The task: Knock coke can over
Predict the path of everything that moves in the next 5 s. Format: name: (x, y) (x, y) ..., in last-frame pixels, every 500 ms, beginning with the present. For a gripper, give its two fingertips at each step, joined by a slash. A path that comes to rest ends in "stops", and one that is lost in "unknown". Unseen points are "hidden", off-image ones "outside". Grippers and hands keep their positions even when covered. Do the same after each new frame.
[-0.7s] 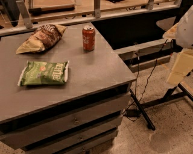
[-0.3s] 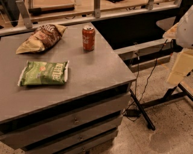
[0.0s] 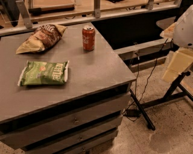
red coke can: (89, 38) (89, 38) (89, 38) (89, 38) (89, 38) (89, 38) (89, 38) (89, 38) (88, 35) (85, 30) (79, 21)
robot gripper: (162, 83)/(160, 35) (141, 70)/(148, 31) (125, 59)/(137, 29) (121, 57)/(134, 29) (112, 55)/(124, 28) (99, 54)/(111, 28) (87, 53)/(97, 28) (84, 48)/(92, 31) (82, 43)/(89, 29) (81, 36)/(85, 23) (78, 29)/(76, 14)

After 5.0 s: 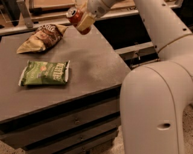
red coke can: (79, 21) (79, 25) (79, 30) (74, 39) (69, 47) (68, 47) (66, 48) (64, 50) (61, 52) (63, 52) (63, 52)
robot gripper: (78, 29)/(76, 14) (81, 33)/(76, 19) (84, 37)/(75, 23) (80, 48)/(71, 34) (74, 55)/(66, 42) (73, 56)/(65, 42) (72, 56)/(61, 40) (74, 56)/(57, 36) (80, 59)/(53, 29) (79, 58)/(54, 27) (80, 55)/(58, 22)

